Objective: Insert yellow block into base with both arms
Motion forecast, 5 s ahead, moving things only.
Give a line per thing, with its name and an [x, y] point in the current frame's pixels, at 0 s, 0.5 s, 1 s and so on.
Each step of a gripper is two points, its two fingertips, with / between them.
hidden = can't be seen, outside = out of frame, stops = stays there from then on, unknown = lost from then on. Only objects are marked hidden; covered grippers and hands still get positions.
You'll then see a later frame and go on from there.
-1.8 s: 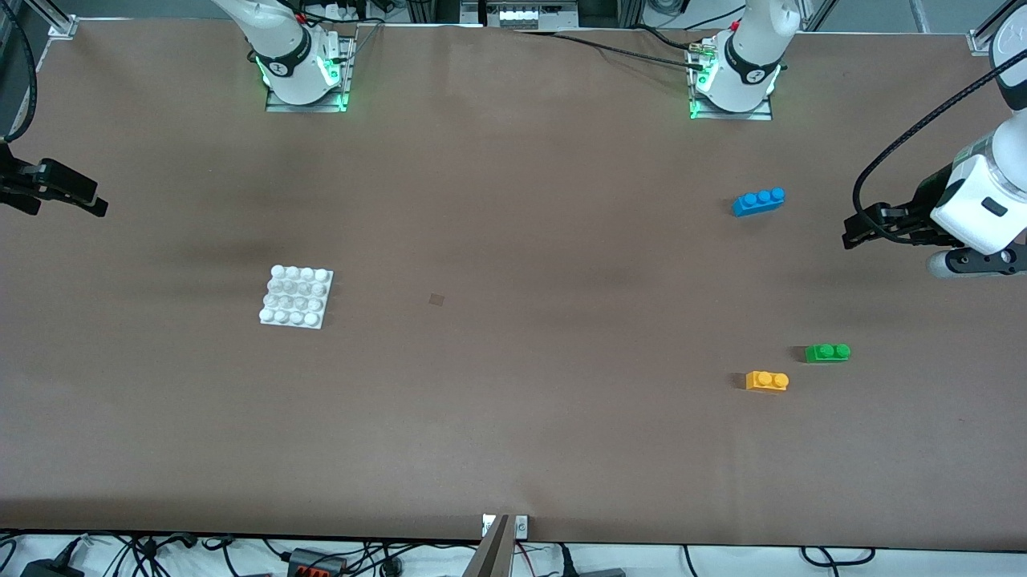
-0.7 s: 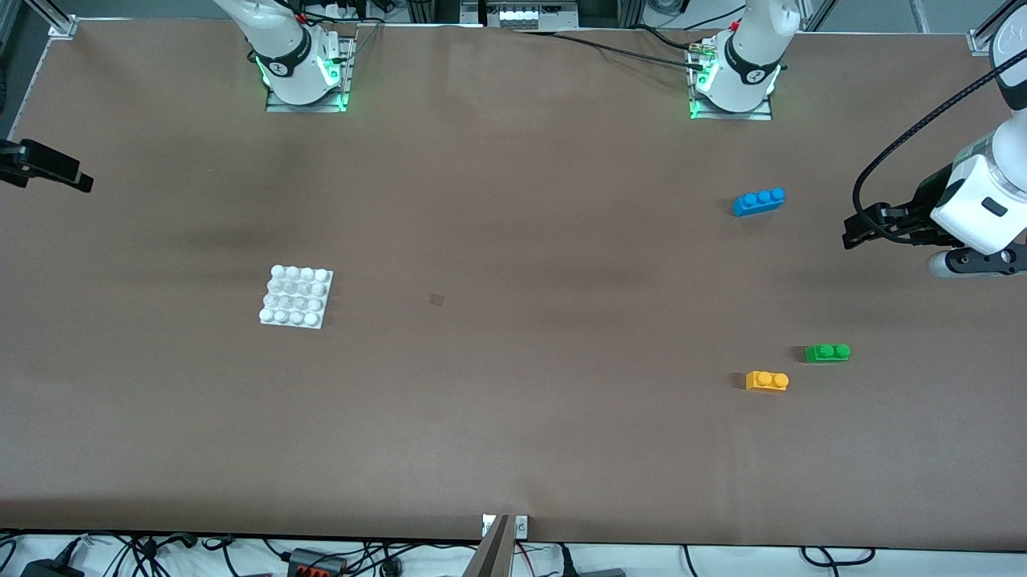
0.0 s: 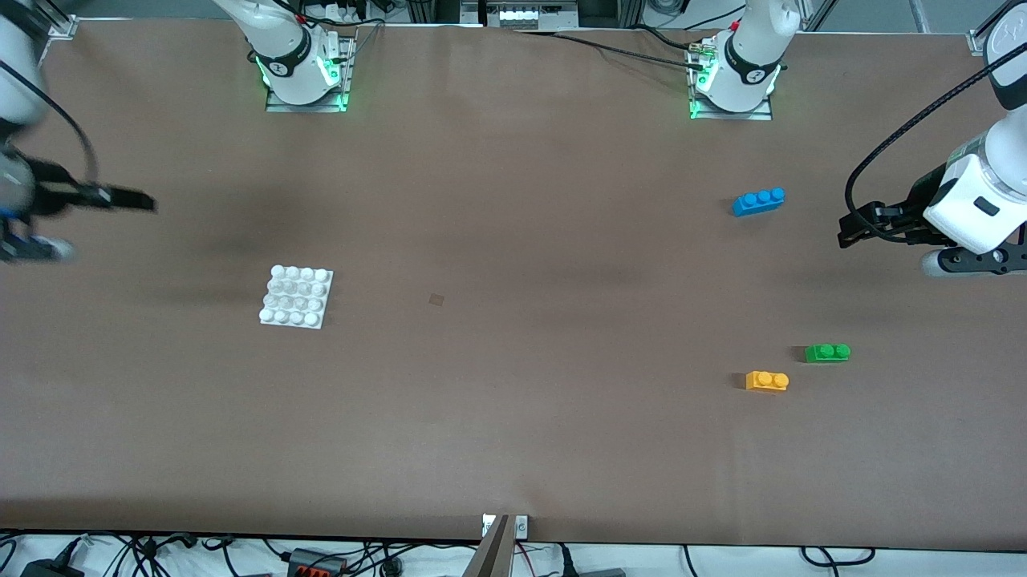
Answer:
white studded base: [297, 297] [297, 297] [297, 297] [297, 297] [307, 297] [342, 297] [376, 297] [418, 296] [480, 293] [524, 285] [533, 285]
robot's left gripper: [842, 242]/[904, 240] [840, 240]/[902, 238] [840, 240]/[902, 237] [840, 240]/[902, 237] [840, 240]/[902, 237] [840, 240]/[902, 237] [840, 240]/[902, 237] [840, 240]/[902, 237] [835, 271]/[895, 268] [790, 354]/[840, 351] [772, 375]/[821, 374]
robot's right gripper: [96, 199]/[148, 202] [193, 291]/[241, 289] [236, 294]/[278, 296] [251, 287]/[289, 291] [263, 289]/[295, 293] [268, 290]/[291, 293] [307, 290]/[331, 290] [401, 288]/[426, 290] [450, 287]/[472, 287] [498, 278]/[518, 278] [515, 281]/[536, 280]

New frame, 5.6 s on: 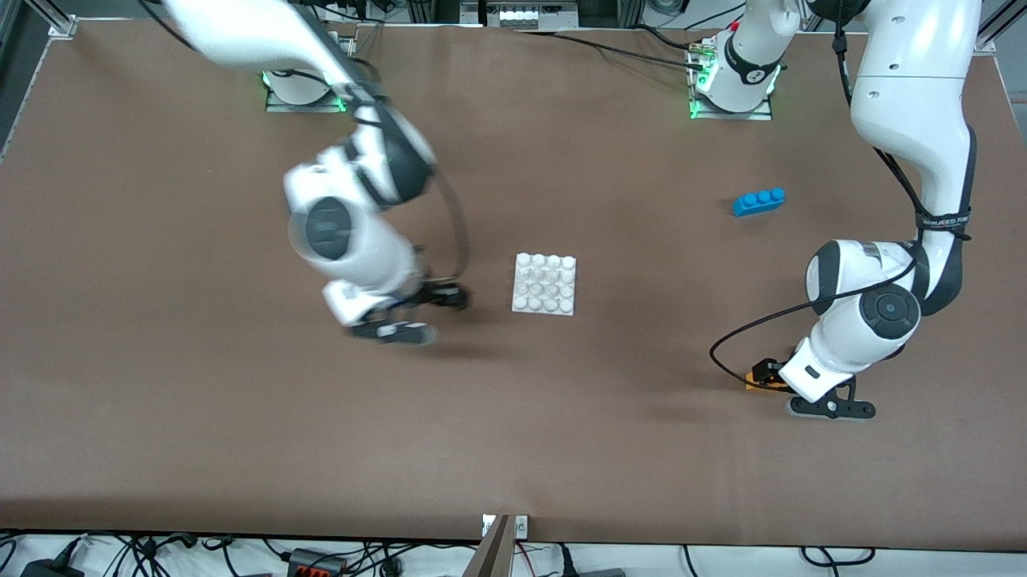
yellow block: [767, 381] [767, 381] [767, 381] [767, 381] [767, 381] [765, 383] [733, 371] [700, 357] hidden [555, 284] [552, 277]
robot's left gripper: [762, 384]/[810, 387] [758, 384]/[806, 391] [754, 381]/[800, 388] [747, 378]/[792, 384] [741, 376]/[784, 381] [746, 378]/[778, 382] [738, 382]/[771, 386] [645, 338]/[678, 339] [541, 282]/[573, 282] [537, 277]/[568, 279] [529, 273]/[559, 273]
robot's right gripper: [409, 301]/[457, 306] [207, 285]/[259, 284] [94, 222]/[153, 211] [44, 181]/[105, 172] [60, 191]/[123, 175] [47, 185]/[114, 171] [55, 177]/[118, 174] stops

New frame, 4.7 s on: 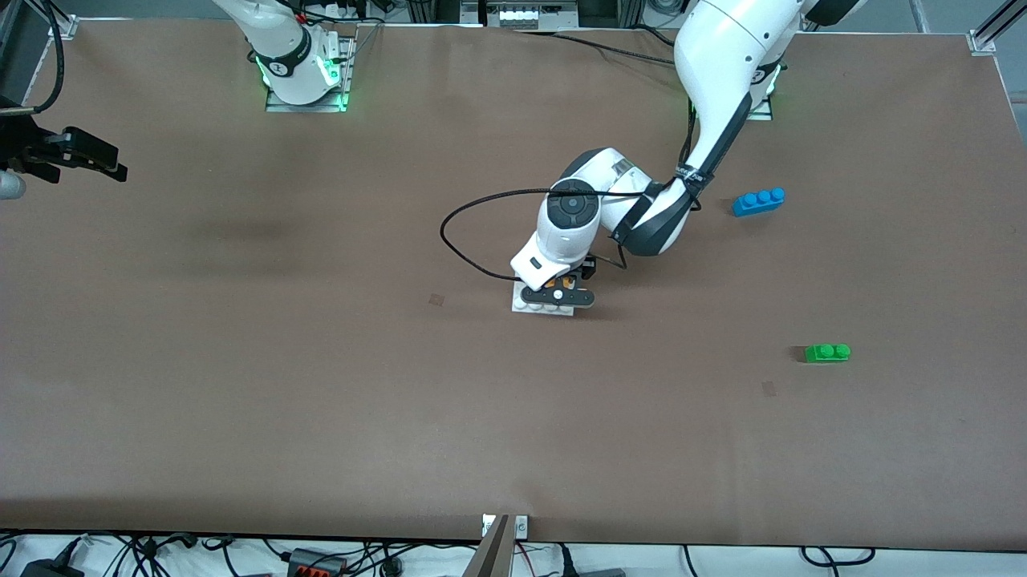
robot's left gripper: [536, 276]/[567, 278] [529, 273]/[559, 273] [531, 274]/[562, 274] [534, 272]/[565, 271] [535, 270]/[565, 270] [535, 270]/[565, 270] [531, 266]/[561, 267] [531, 267]/[561, 268] [532, 272]/[574, 271] [574, 303]/[621, 300] [687, 336]/[737, 328]

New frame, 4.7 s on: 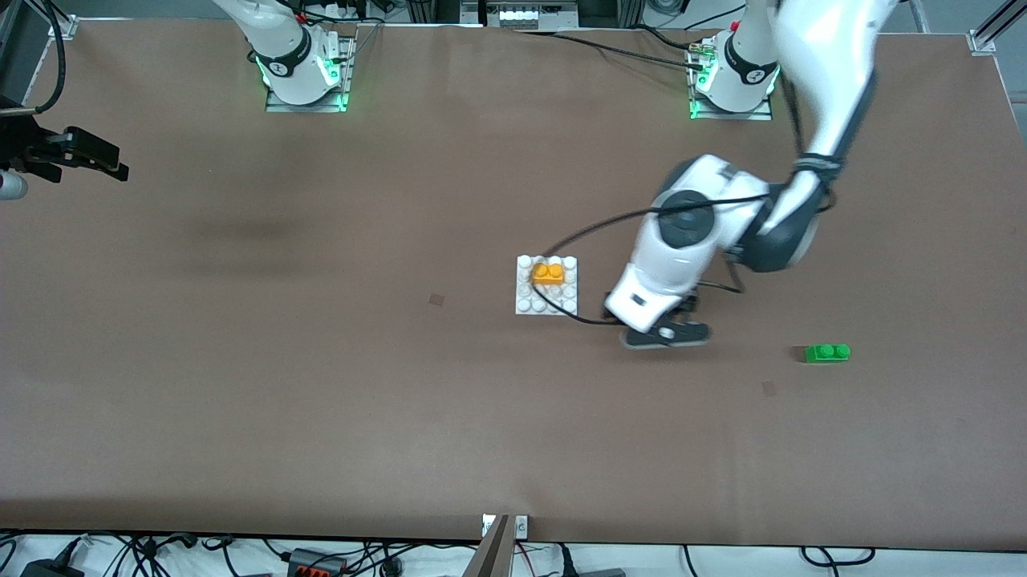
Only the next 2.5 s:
robot's left gripper: [620, 320]/[669, 316] [749, 336]/[802, 324] [833, 261]/[894, 250] [830, 239]/[893, 233] [848, 242]/[911, 238] [853, 241]/[917, 239]

